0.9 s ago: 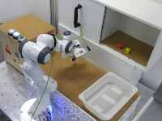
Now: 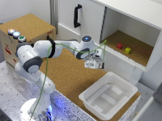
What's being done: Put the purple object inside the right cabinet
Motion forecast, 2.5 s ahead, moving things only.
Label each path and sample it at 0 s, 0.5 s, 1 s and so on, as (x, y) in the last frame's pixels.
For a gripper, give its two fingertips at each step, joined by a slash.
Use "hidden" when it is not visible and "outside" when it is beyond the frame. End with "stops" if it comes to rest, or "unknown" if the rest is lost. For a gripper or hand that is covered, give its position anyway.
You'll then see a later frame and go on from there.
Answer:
gripper: (97, 63)/(93, 63) (111, 66)/(108, 65) (122, 58)/(119, 57) (127, 53)/(124, 51) (132, 53)/(129, 52) (134, 54)/(131, 53)

